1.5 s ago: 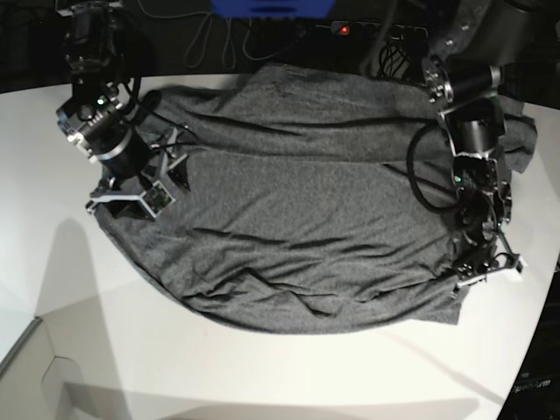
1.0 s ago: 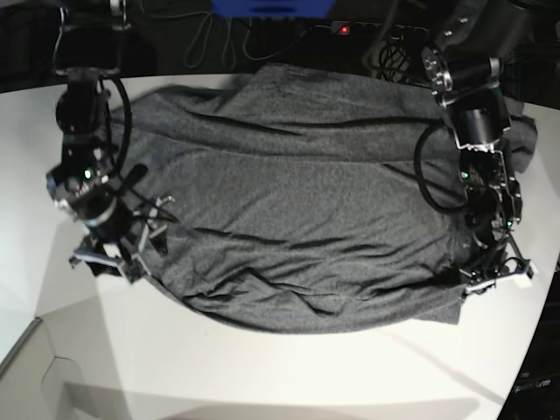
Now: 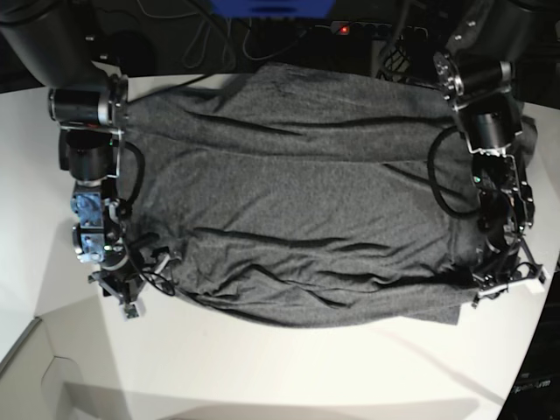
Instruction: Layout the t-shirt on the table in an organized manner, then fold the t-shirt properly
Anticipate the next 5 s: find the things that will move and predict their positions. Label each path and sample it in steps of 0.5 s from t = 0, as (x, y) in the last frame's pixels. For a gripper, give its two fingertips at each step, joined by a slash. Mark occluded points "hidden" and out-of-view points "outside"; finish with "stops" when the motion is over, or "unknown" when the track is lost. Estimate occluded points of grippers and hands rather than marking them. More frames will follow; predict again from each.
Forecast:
robot's left gripper: (490, 298)/(490, 299) (490, 298)/(490, 299) (490, 301)/(490, 302) (482, 325)/(482, 326) (484, 326)/(483, 327) (484, 326)/(483, 327) (484, 325)/(483, 326) (484, 322)/(483, 323) (488, 339)/(487, 340) (506, 347)/(505, 348) (490, 314)/(489, 315)
robot's right gripper: (167, 286)/(139, 292) (165, 286)/(140, 291) (157, 284)/(156, 284) (155, 285)/(154, 286) (173, 279)/(145, 288) (171, 283)/(143, 291) (174, 279)/(147, 286) (158, 289)/(156, 289) (156, 283)/(155, 284) (139, 283)/(137, 284) (142, 272)/(140, 272)

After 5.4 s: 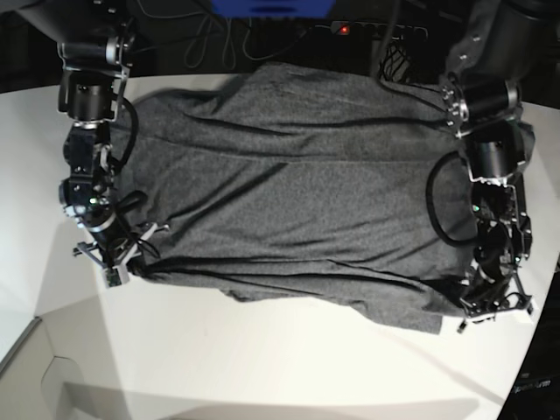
robot's left gripper: (475, 321)/(475, 322) (462, 329)/(461, 330) (469, 329)/(453, 347) (470, 301)/(453, 319) (434, 321)/(416, 337) (455, 283)/(435, 297) (477, 273)/(457, 287) (474, 307)/(454, 321) (501, 266)/(482, 281) (552, 122)/(536, 139) (524, 110)/(505, 121)
robot's right gripper: (143, 270)/(141, 271) (143, 270)/(141, 271) (143, 270)/(141, 271) (159, 263)/(143, 267) (166, 273)/(138, 281) (186, 227)/(154, 238) (187, 187)/(159, 198) (183, 184)/(154, 194) (150, 172)/(116, 182) (152, 163)/(117, 173) (154, 161)/(120, 170)

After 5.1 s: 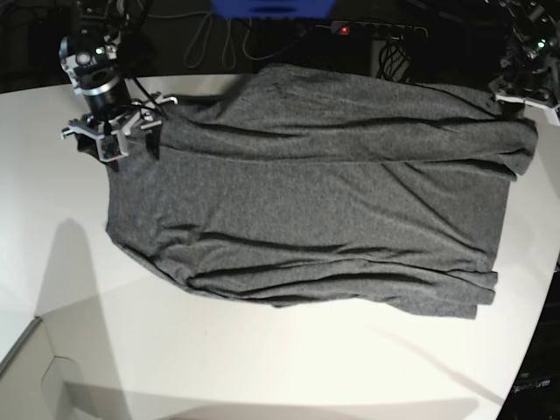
robot's left gripper: (528, 105)/(508, 117) (528, 117)/(509, 129) (524, 116)/(505, 129) (513, 124)/(506, 129) (510, 127)/(508, 128) (508, 128)/(507, 128) (508, 128)/(507, 129) (508, 128)/(507, 129) (508, 128)/(507, 129) (509, 130)/(508, 131) (524, 159)/(522, 159)
robot's right gripper: (155, 155)/(120, 165) (154, 156)/(119, 165) (153, 156)/(118, 165) (153, 149)/(119, 159) (203, 113)/(168, 129) (229, 85)/(196, 102) (278, 68)/(246, 90) (277, 65)/(245, 86) (279, 64)/(248, 83) (267, 76)/(266, 77) (260, 106)/(258, 107)

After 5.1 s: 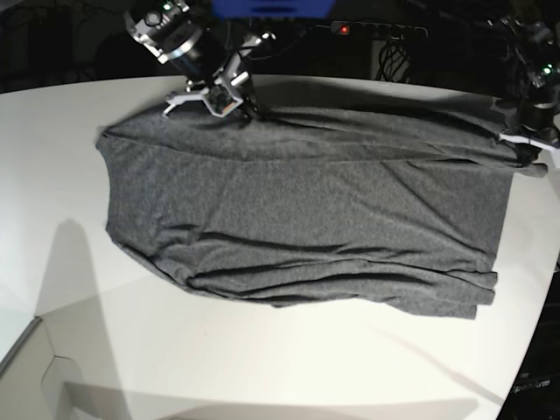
grey t-shirt: (312, 198) (309, 201) (304, 207) (298, 215) (297, 215) (297, 215) (297, 215) (298, 213) (311, 205) (326, 197) (325, 189)
robot's left gripper: (524, 162)/(522, 163) (531, 179)/(529, 180) (530, 207)/(528, 208) (516, 220)/(515, 221) (510, 225)/(490, 236) (521, 173)/(500, 189) (512, 192)/(500, 203) (511, 190)/(510, 191) (518, 167)/(517, 168) (530, 157)/(529, 158) (530, 157)/(529, 158)
robot's right gripper: (261, 113)/(259, 114) (261, 124)/(259, 126) (261, 145)/(259, 146) (251, 172)/(249, 173) (249, 165)/(232, 181) (200, 161)/(169, 179) (172, 134)/(140, 150) (162, 117)/(131, 131) (163, 118)/(132, 133) (176, 127)/(145, 139) (165, 107)/(134, 118)

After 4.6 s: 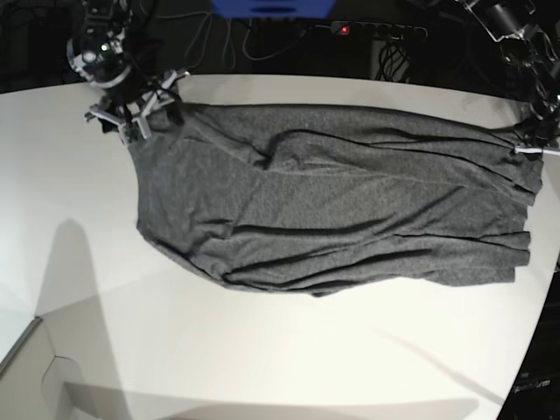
grey t-shirt: (329, 195) (324, 187) (321, 183) stops
robot's left gripper: (530, 157)/(529, 158) (531, 157)/(530, 158) (538, 162)/(537, 163) (546, 170)/(537, 177) (558, 201)/(547, 212) (553, 266)/(542, 279) (535, 294)/(510, 315) (533, 274)/(508, 294) (530, 262)/(505, 282) stops
robot's right gripper: (178, 119)/(147, 131) (160, 106)/(129, 117) (162, 92)/(131, 106) (157, 116)/(124, 131) (154, 143)/(121, 157) (177, 224)/(144, 242) (219, 273)/(190, 289) (254, 255)/(227, 272) (248, 264)/(227, 275) (231, 271)/(230, 271) (227, 270)/(226, 271)

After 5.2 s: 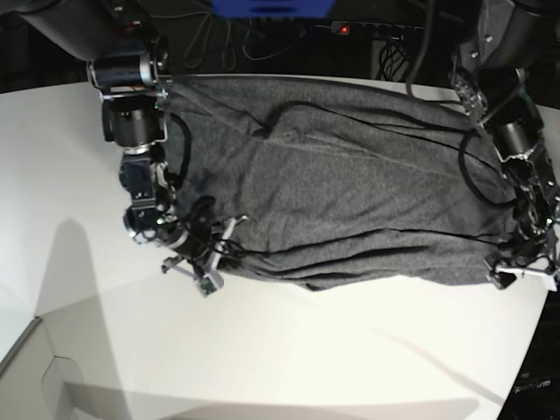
robot's left gripper: (521, 266)/(495, 285) (520, 256)/(494, 275) (518, 252)/(493, 271) stops
robot's right gripper: (237, 264)/(236, 265) (263, 265)/(240, 279) (261, 266)/(249, 273) (249, 277)/(248, 278) (242, 265)/(241, 266) (276, 268)/(253, 282) (265, 276)/(264, 277) (251, 267)/(250, 268) (261, 275)/(244, 285) (266, 271)/(244, 284) (259, 270)/(255, 272)

